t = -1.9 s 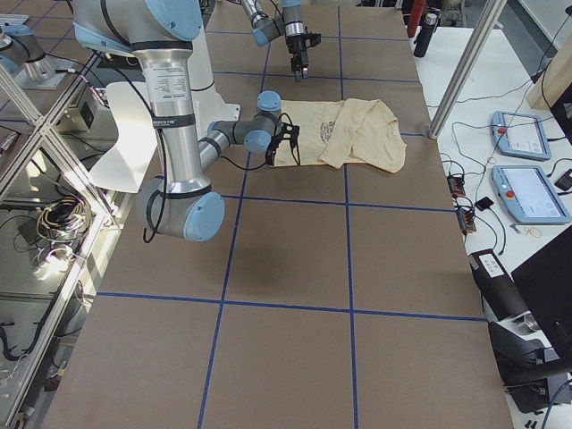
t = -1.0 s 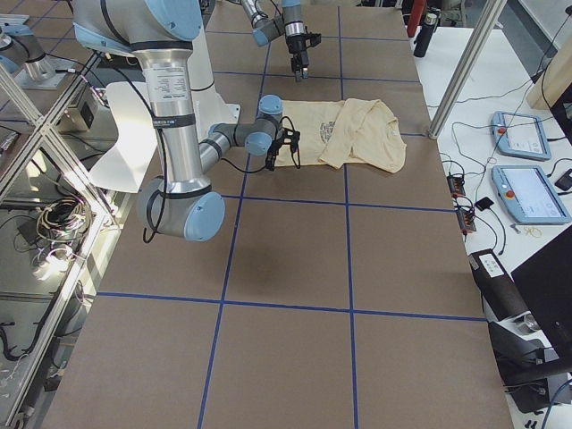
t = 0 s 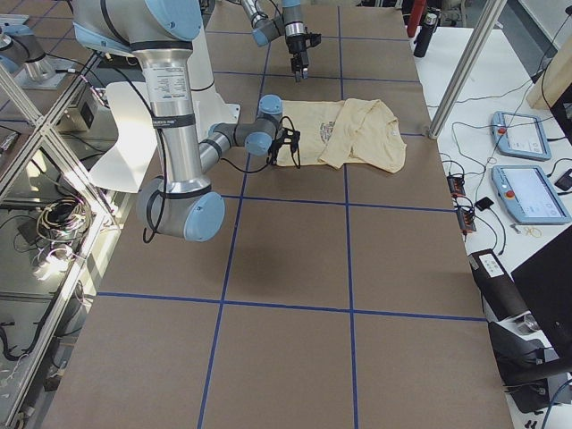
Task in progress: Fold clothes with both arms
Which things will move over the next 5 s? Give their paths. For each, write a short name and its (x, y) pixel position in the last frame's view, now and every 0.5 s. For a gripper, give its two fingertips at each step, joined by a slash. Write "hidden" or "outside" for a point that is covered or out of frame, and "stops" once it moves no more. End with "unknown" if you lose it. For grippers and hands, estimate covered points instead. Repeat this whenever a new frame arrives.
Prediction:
robot's left gripper: (299, 83)/(305, 80) (294, 87)/(301, 84) (278, 95)/(285, 98) (276, 95)/(280, 102) (279, 94)/(282, 102) (279, 95)/(281, 104) (279, 97)/(281, 106) stops

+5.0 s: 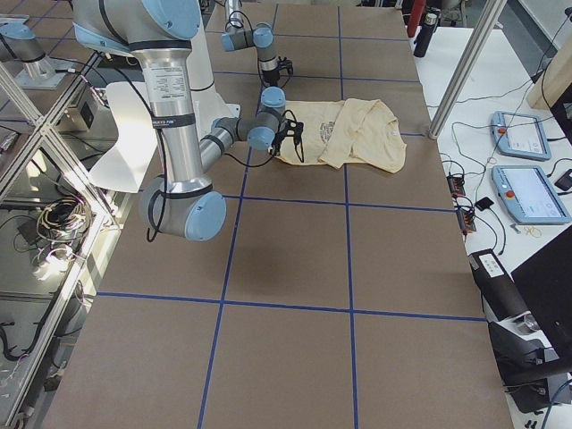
pale yellow shirt: (339, 133) (337, 133) (336, 132) (333, 132) (324, 133) (321, 132) (327, 131) (334, 131) (340, 131) stops
robot's left gripper: (278, 102)/(278, 106) (277, 102)/(277, 103) (278, 100)/(278, 100) (273, 97)/(273, 97) (260, 97)/(260, 97) (255, 95)/(255, 95) (270, 90)/(270, 91) (297, 74)/(297, 74) (310, 68)/(310, 68) (320, 72)/(320, 72) (330, 69)/(330, 70)
robot's right gripper: (277, 154)/(277, 154) (277, 154)/(277, 154) (274, 151)/(274, 151) (263, 148)/(263, 148) (253, 149)/(252, 150) (254, 147)/(253, 147) (274, 142)/(274, 142) (300, 138)/(299, 139) (320, 135)/(320, 135) (332, 133)/(332, 133) (343, 133)/(342, 133)

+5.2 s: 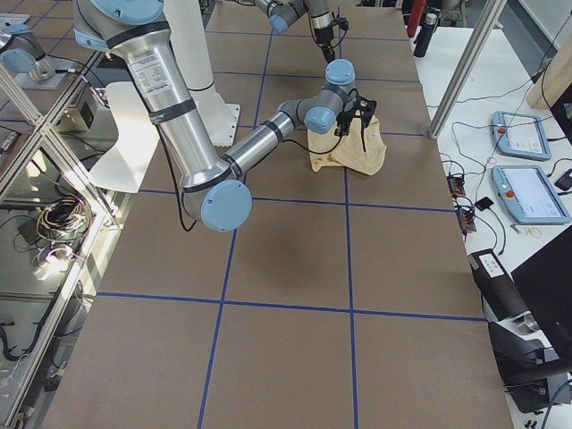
robot's left gripper: (332, 71)/(332, 71) (338, 78)/(338, 78) (342, 77)/(342, 77) (349, 84)/(349, 84) (351, 87)/(351, 87) (354, 93)/(355, 93) (357, 95)/(358, 95) (359, 97)/(359, 97) (360, 95)/(361, 95) (363, 93)/(363, 93) (366, 91)/(366, 91)
robot's right gripper: (345, 133)/(345, 134) (353, 143)/(353, 144) (357, 146)/(357, 146) (358, 150)/(358, 151) (361, 156)/(361, 156) (364, 159)/(364, 159) (367, 159)/(367, 159) (374, 157)/(374, 158) (380, 160)/(380, 160) stops

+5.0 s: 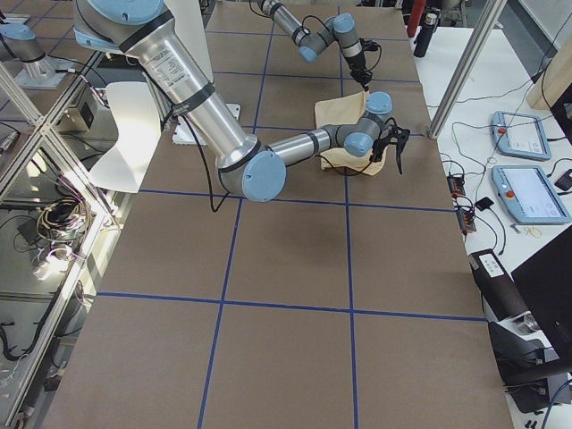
pale yellow shirt: (349, 135) (349, 135) (349, 135) (349, 135) (349, 135) (349, 135) (349, 135) (349, 135) (347, 134) (341, 132) (326, 131)
robot's left gripper: (366, 91)/(366, 91) (366, 93)/(366, 93) (365, 93)/(366, 93) (360, 90)/(370, 92) (359, 86)/(372, 89) stops
robot's right gripper: (378, 160)/(378, 160) (378, 160)/(378, 160) (379, 157)/(376, 163) (381, 149)/(373, 167) (364, 144)/(357, 163) (338, 151)/(331, 169) (329, 154)/(323, 171) (328, 154)/(322, 168) (324, 160)/(324, 162) (312, 146)/(311, 148) (276, 124)/(275, 126)

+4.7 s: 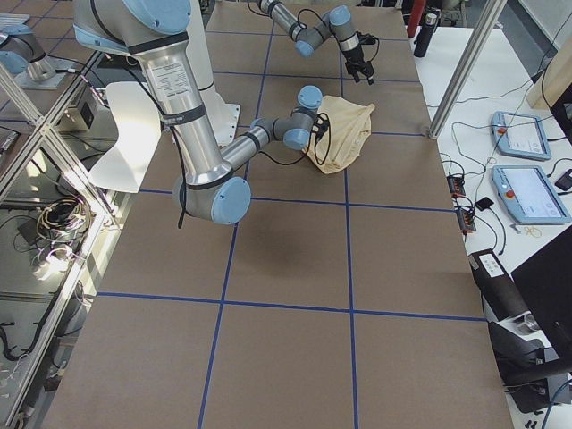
pale yellow shirt: (338, 131) (316, 130) (294, 128) (290, 128) stops
robot's left gripper: (358, 83)/(371, 85) (356, 82)/(369, 83) (355, 80)/(367, 82) (343, 78)/(353, 80) (312, 89)/(321, 90) (304, 95)/(313, 98) (307, 97)/(315, 100) stops
robot's right gripper: (297, 136)/(296, 138) (260, 117)/(260, 118) (251, 108)/(247, 115) (285, 101)/(275, 118) (305, 100)/(294, 118) (310, 100)/(300, 118) stops

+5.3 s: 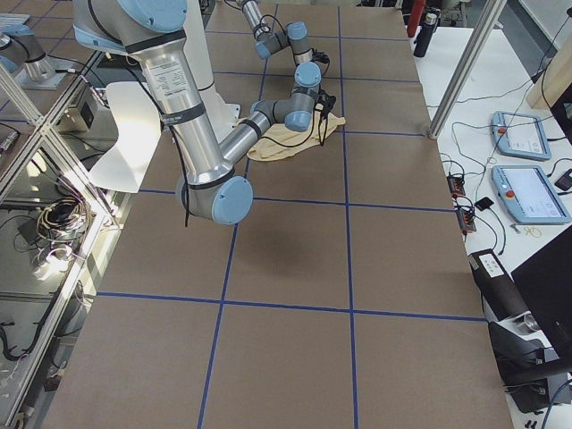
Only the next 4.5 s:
pale yellow shirt: (290, 128) (290, 128) (290, 128) (293, 127) (300, 125) (306, 122) (310, 122) (314, 121) stops
robot's left gripper: (311, 97)/(317, 101) (311, 97)/(317, 101) (312, 99)/(316, 101) (315, 99)/(315, 99) (333, 94)/(333, 95) (350, 100)/(350, 100) (357, 104)/(357, 104) (363, 100)/(363, 100) (360, 95)/(368, 97) (350, 77)/(359, 81)
robot's right gripper: (311, 103)/(300, 121) (311, 103)/(300, 121) (311, 104)/(300, 122) (312, 104)/(301, 122) (318, 105)/(307, 124) (322, 107)/(311, 126) (322, 109)/(311, 128) (322, 110)/(312, 129) (322, 110)/(313, 130) (313, 114)/(309, 132)

